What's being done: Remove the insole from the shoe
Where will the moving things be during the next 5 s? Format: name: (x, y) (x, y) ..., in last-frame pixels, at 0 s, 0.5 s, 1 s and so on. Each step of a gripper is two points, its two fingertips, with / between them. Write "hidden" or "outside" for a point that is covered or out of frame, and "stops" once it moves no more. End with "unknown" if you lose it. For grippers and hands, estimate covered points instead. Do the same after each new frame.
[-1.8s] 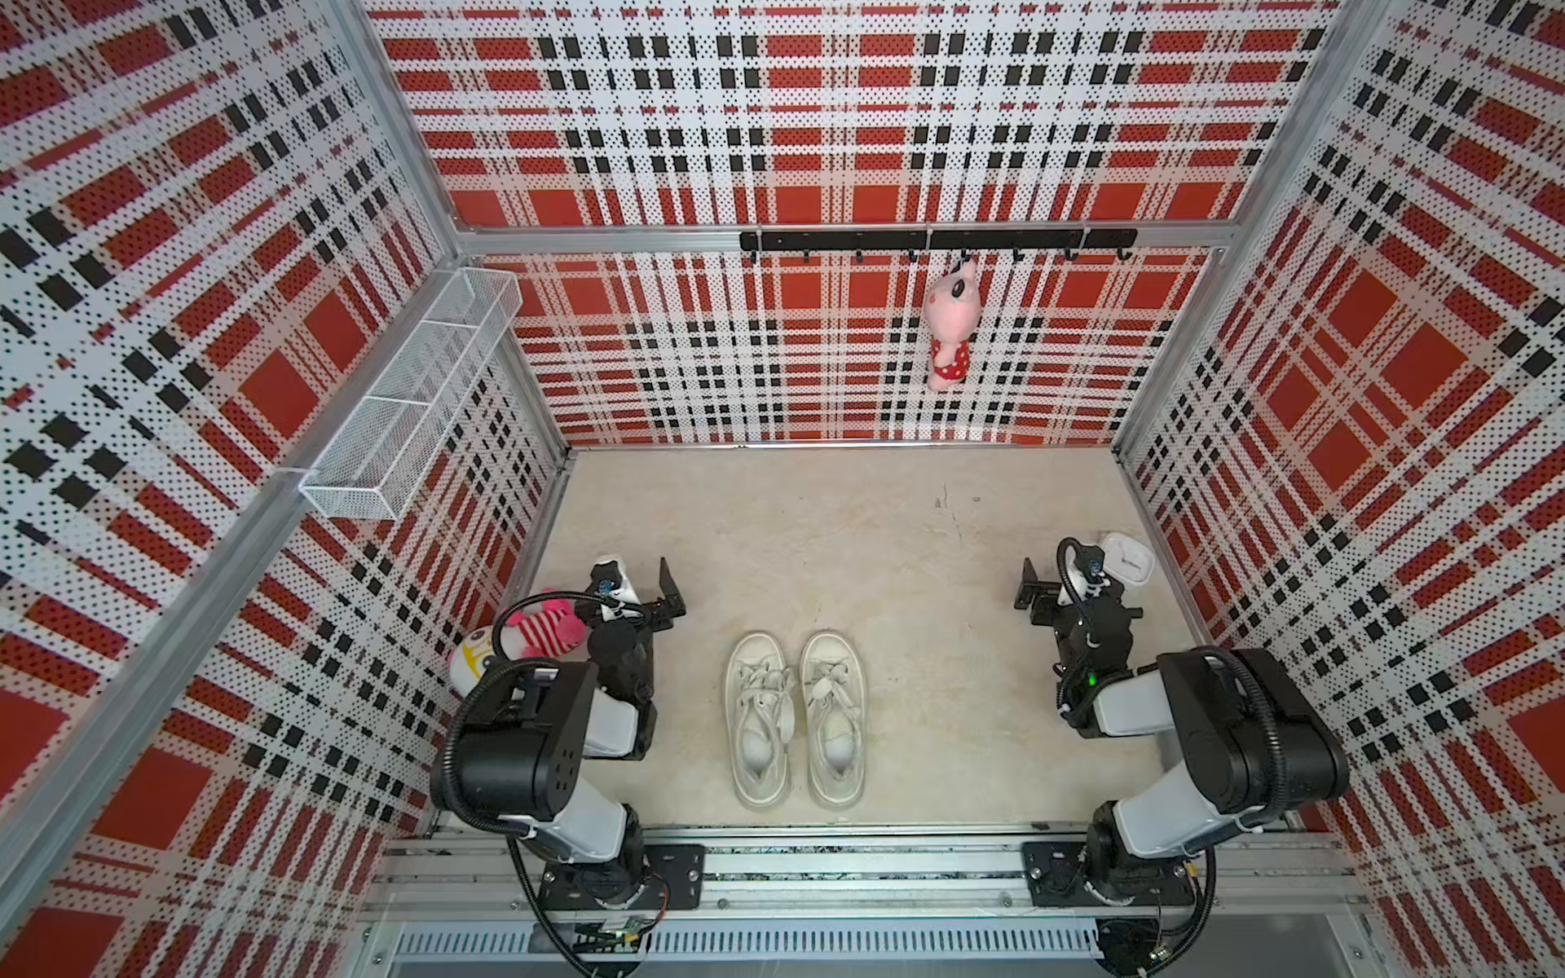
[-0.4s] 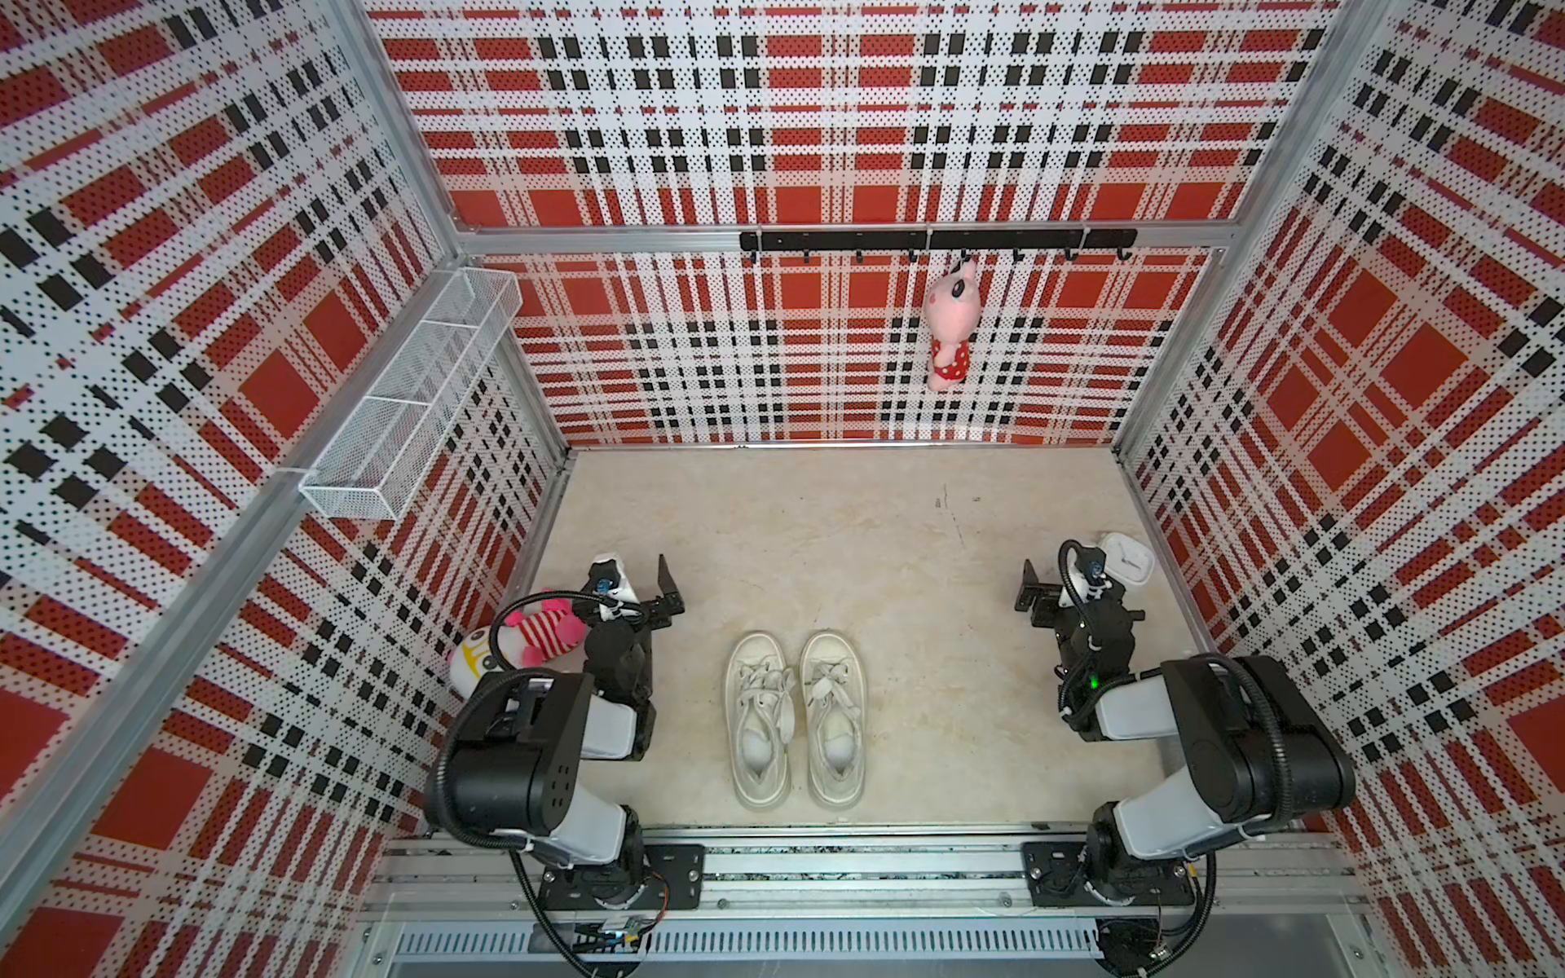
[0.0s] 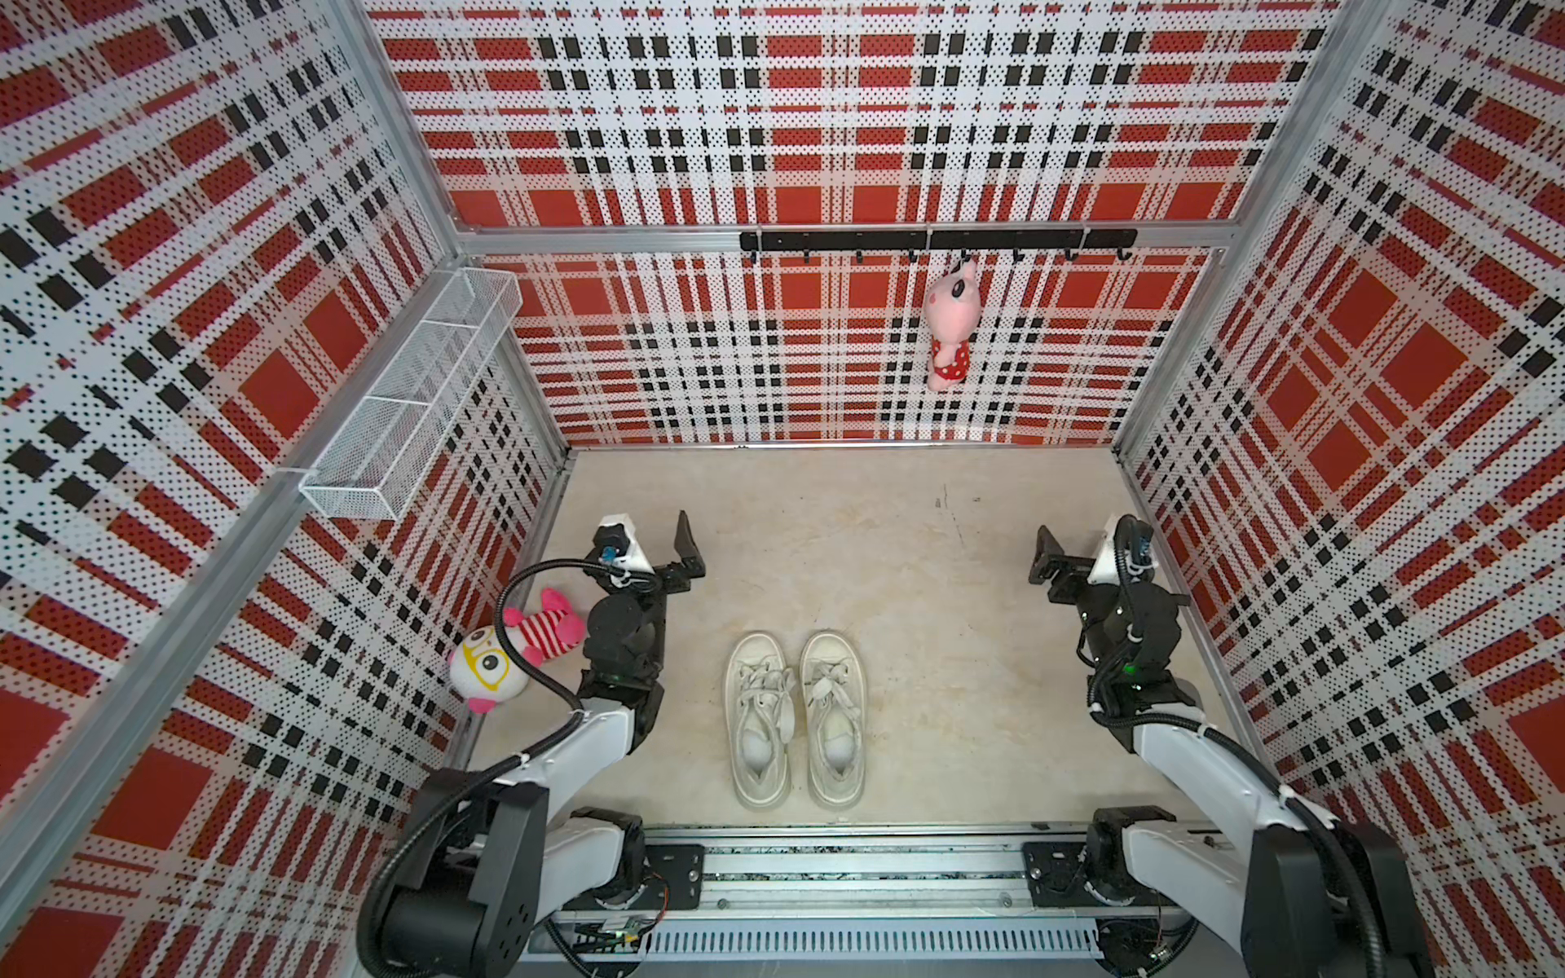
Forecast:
off-white lace-up sneaker: (834, 719) (834, 719) (834, 719) (834, 719) (851, 699) (874, 659) (888, 622) stops
white insole: (836, 729) (836, 729) (836, 729) (836, 729) (853, 709) (877, 669) (891, 632) stops
robot's left gripper: (617, 525)/(682, 515) (626, 552)/(680, 530) (626, 576)/(676, 550) (623, 579)/(673, 551) (621, 580)/(670, 552) (617, 568)/(671, 544) (674, 554)/(733, 548) (736, 573)/(795, 579) (765, 593)/(820, 597) stops
robot's right gripper: (1041, 529)/(1106, 536) (919, 578)/(976, 571) (820, 685)/(871, 658) (834, 725)/(871, 705) (853, 704)/(861, 700) (891, 643)/(895, 642) (912, 604)/(915, 604) (896, 617)/(923, 615) (894, 582)/(928, 582) (865, 610)/(894, 617) (871, 609)/(900, 617)

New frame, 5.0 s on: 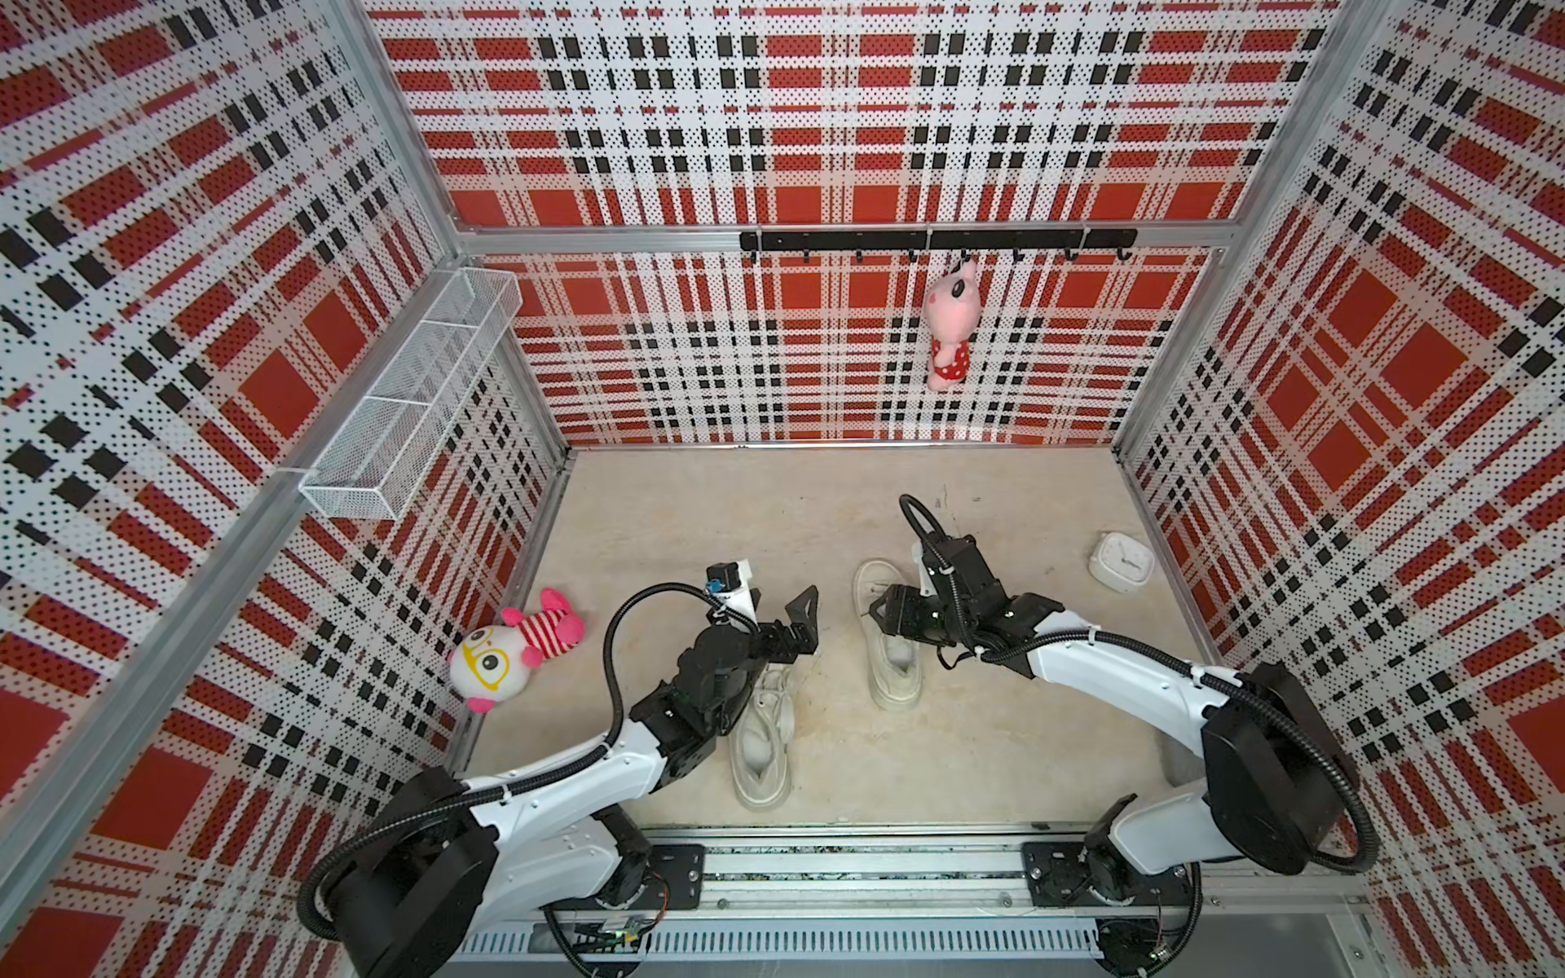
robot's left gripper: (759, 592)/(815, 591) (759, 592)/(815, 591) (758, 591)/(814, 590) (772, 594)/(828, 601) (816, 618)/(863, 632) (863, 611)/(894, 622) (875, 604)/(893, 610) (890, 601)/(892, 601) stops
robot's right gripper: (871, 609)/(900, 617) (884, 600)/(903, 604) (895, 601)/(898, 601) (882, 552)/(885, 552) (888, 496)/(891, 496) (897, 498)/(899, 498) (903, 500)/(906, 500) (915, 506)/(917, 506) (961, 554)/(1006, 559) (1009, 589)/(1075, 597) (904, 618)/(954, 602)

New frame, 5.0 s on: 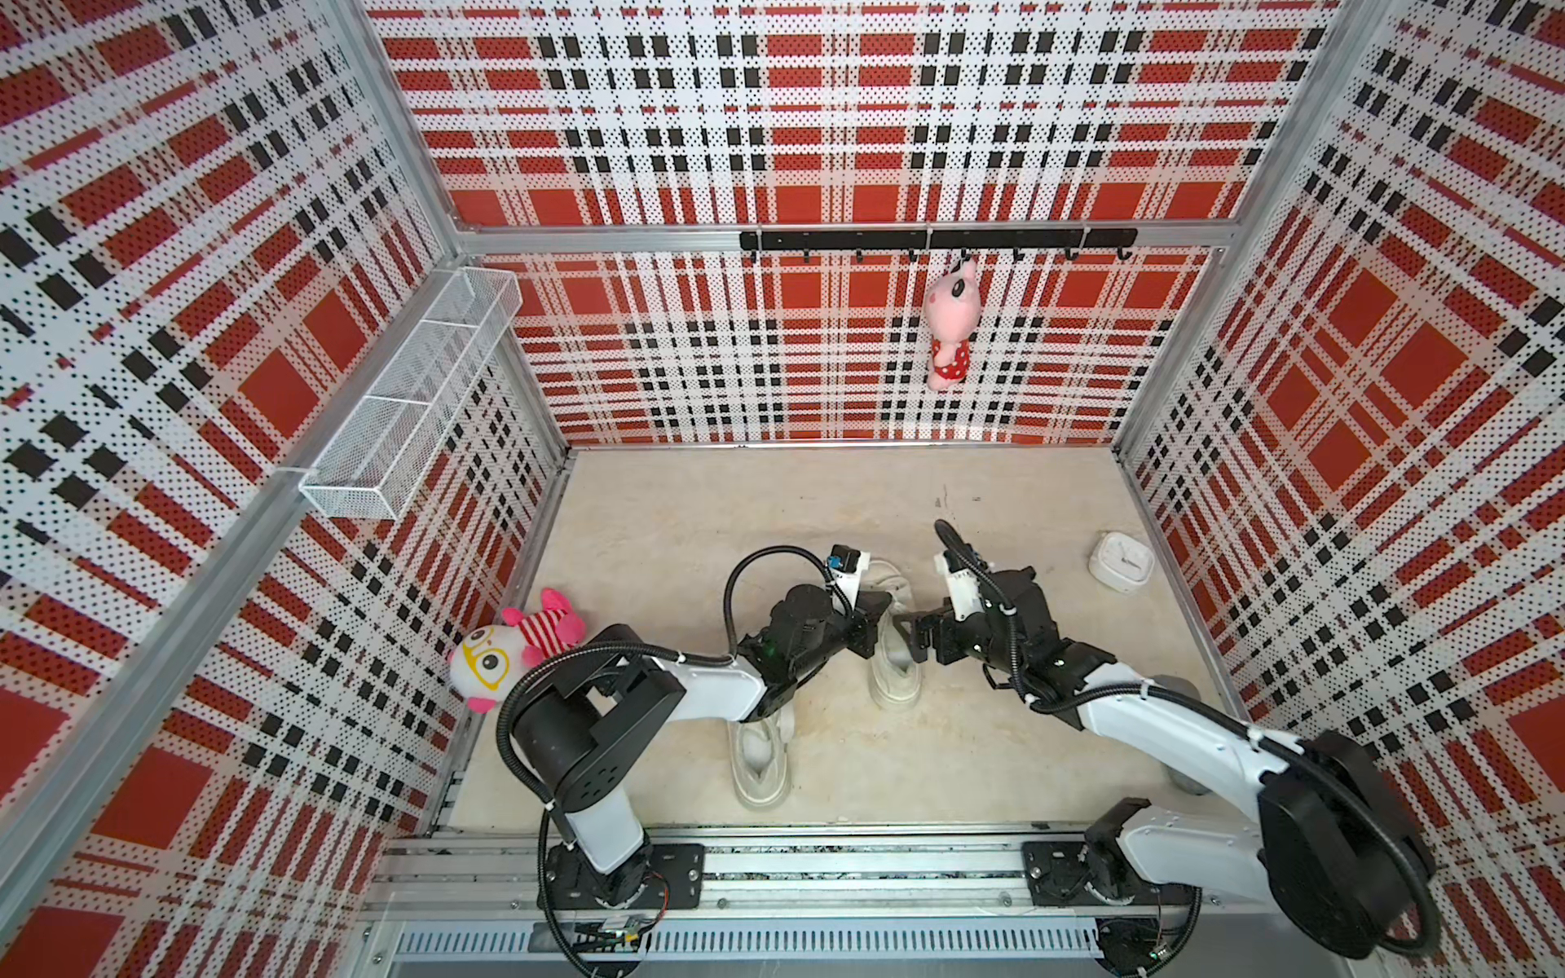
off-white lace-up sneaker: (890, 633) (890, 633) (889, 635) (885, 636) (877, 640) (873, 643) stops
white insole: (893, 641) (893, 641) (893, 641) (889, 642) (878, 647) (873, 650) stops
robot's left gripper: (890, 599)/(891, 599) (890, 597)/(891, 598) (869, 598)/(871, 598) (841, 600)/(843, 600) (836, 594)/(838, 594) (840, 596)/(842, 596) (840, 595)/(842, 596) (830, 590)/(832, 591) (803, 585)/(834, 589) (826, 642)/(858, 647) (831, 632)/(836, 633)
robot's right gripper: (897, 619)/(947, 602) (889, 606)/(934, 592) (918, 596)/(968, 594) (976, 606)/(1030, 619) (1001, 598)/(1058, 615) (926, 633)/(970, 635) (905, 624)/(947, 625) (991, 619)/(1036, 621) (971, 595)/(1024, 597) (861, 654)/(904, 647) (886, 630)/(910, 628)

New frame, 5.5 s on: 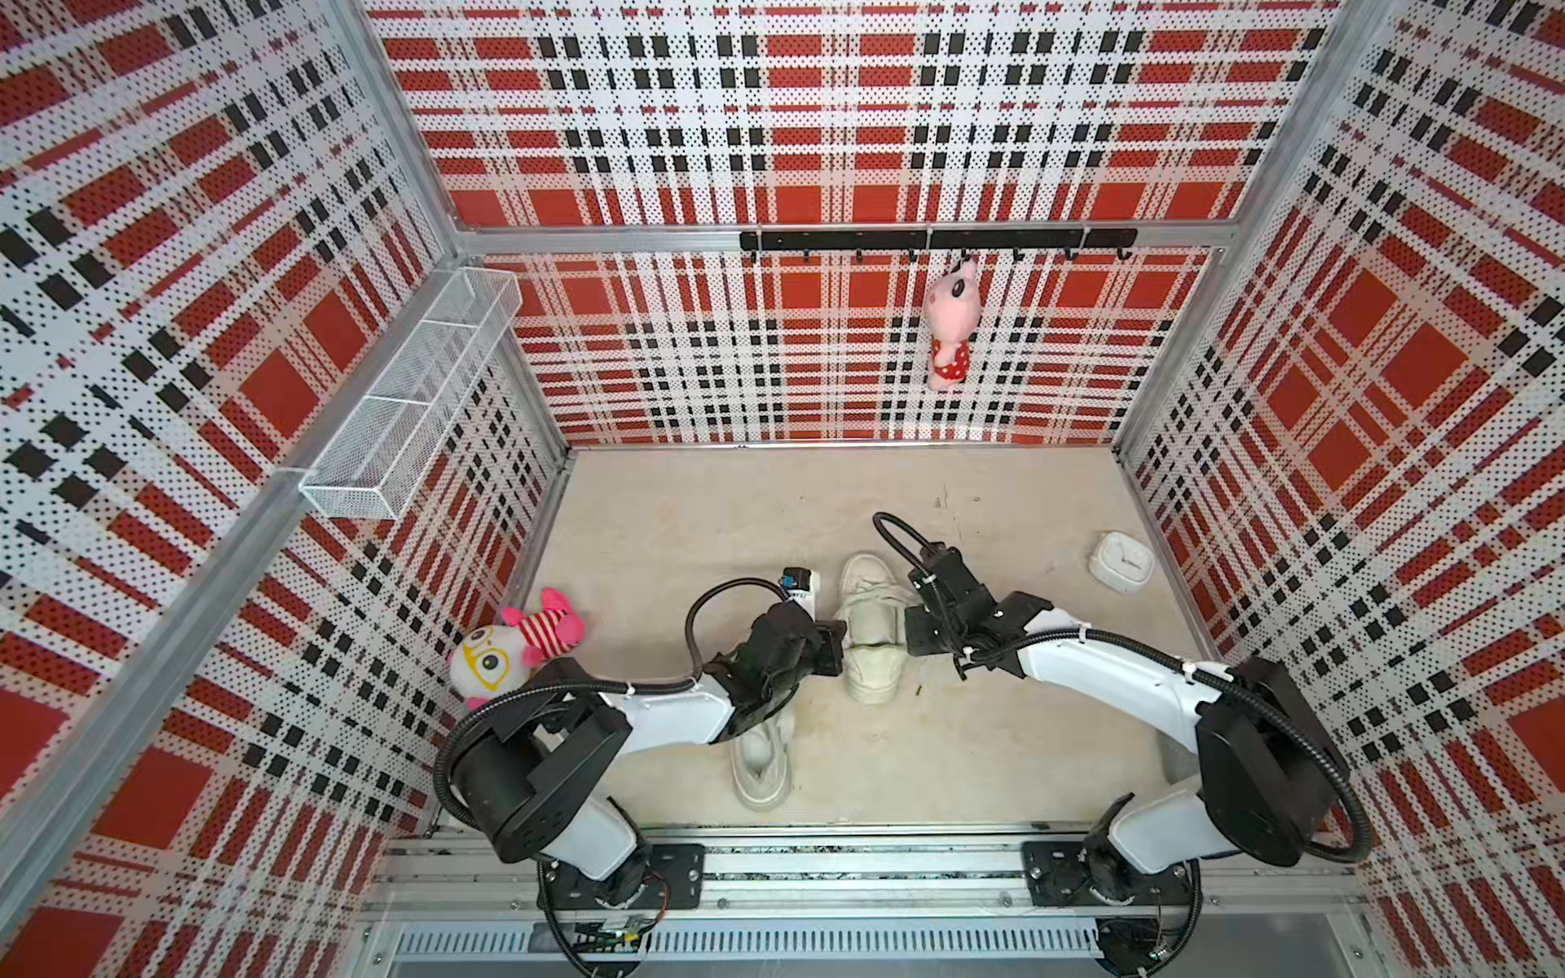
robot's left gripper: (838, 626)/(840, 626) (856, 639)/(858, 639) (858, 642)/(861, 642) (859, 643)/(862, 642) (862, 643)/(865, 643) (867, 648)/(870, 648) (868, 649)/(871, 649) (868, 649)/(871, 649) (864, 641)/(888, 639) (808, 592)/(849, 583) (850, 580)/(880, 575)
robot's right gripper: (925, 625)/(928, 624) (917, 633)/(940, 630) (871, 645)/(922, 631) (879, 667)/(932, 656) (891, 643)/(940, 633) (885, 587)/(931, 583) (889, 632)/(945, 622) (894, 614)/(938, 613) (909, 599)/(915, 599) (913, 596)/(915, 595) (893, 598)/(896, 597)

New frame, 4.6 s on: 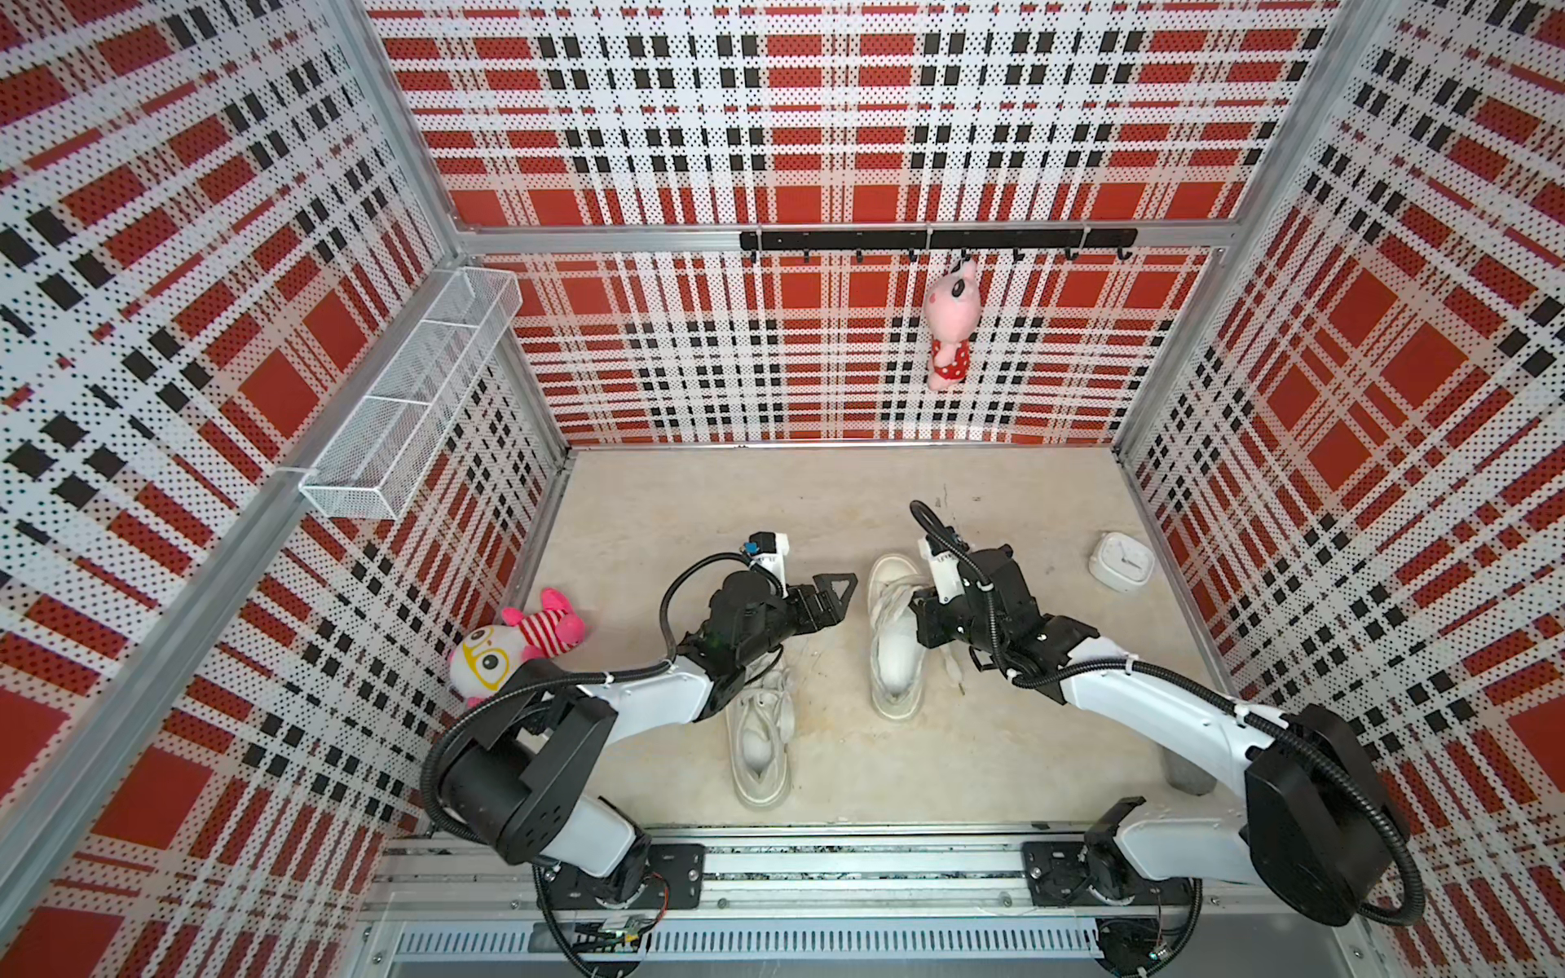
robot's left gripper: (816, 590)/(857, 581) (853, 581)/(881, 576) (865, 577)/(885, 572) (853, 576)/(874, 570) (858, 575)/(871, 572) (851, 568)/(861, 568) stops
robot's right gripper: (909, 598)/(911, 597) (892, 599)/(894, 598) (888, 600)/(890, 599) (889, 604)/(891, 603) (883, 607)/(886, 605) (900, 609)/(927, 594) (915, 645)/(932, 640) (897, 646)/(917, 645) stops

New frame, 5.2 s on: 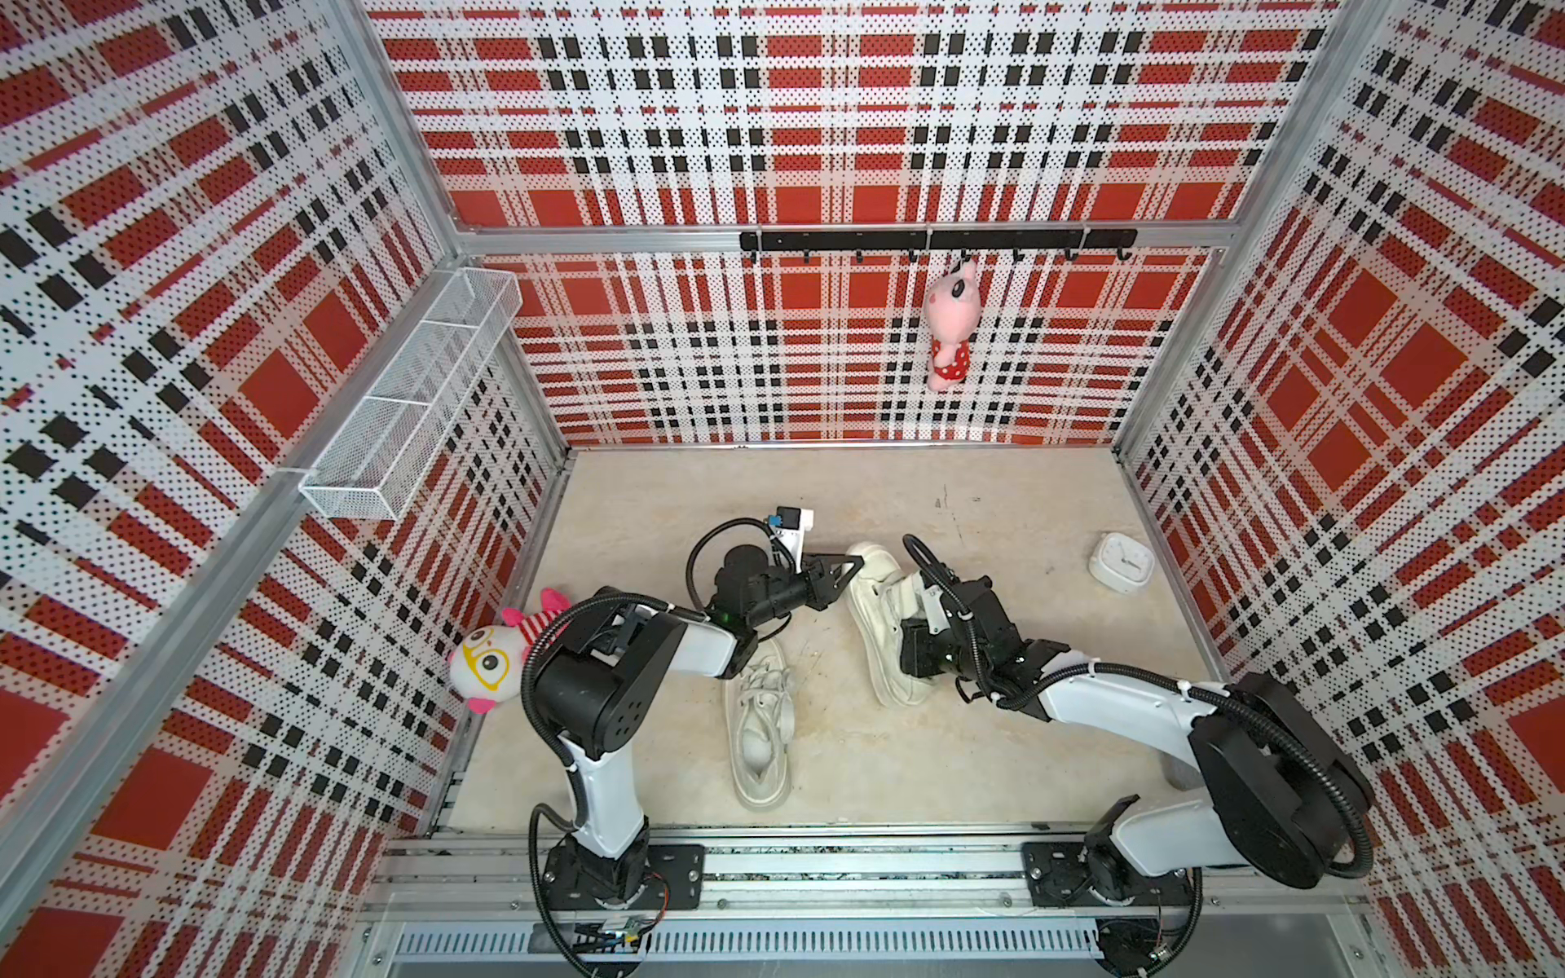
off-white lace-up sneaker: (890, 628) (890, 628) (893, 613) (890, 604) (878, 604) (880, 604) (876, 603) (871, 602) (863, 594) (846, 586) (826, 582)
white insole: (905, 638) (905, 638) (908, 626) (905, 621) (897, 623) (897, 623) (909, 636) (920, 648) (932, 646) (958, 620) (990, 582)
robot's left gripper: (855, 561)/(864, 564) (854, 560)/(864, 563) (859, 534)/(870, 543) (854, 536)/(867, 544) (843, 542)/(855, 548) (844, 542)/(856, 548) (843, 540)/(855, 546) (832, 538)/(844, 542) (820, 535)/(832, 538) (787, 521)/(798, 522) (773, 533)/(783, 532)
robot's right gripper: (889, 640)/(914, 636) (898, 637)/(901, 637) (900, 616)/(901, 616) (909, 613)/(910, 614) (913, 649)/(942, 645) (907, 660)/(923, 657) (928, 662)/(930, 662) (952, 695)/(955, 695) (967, 705)/(970, 705) (985, 682)/(988, 683) (1010, 635)/(1014, 636)

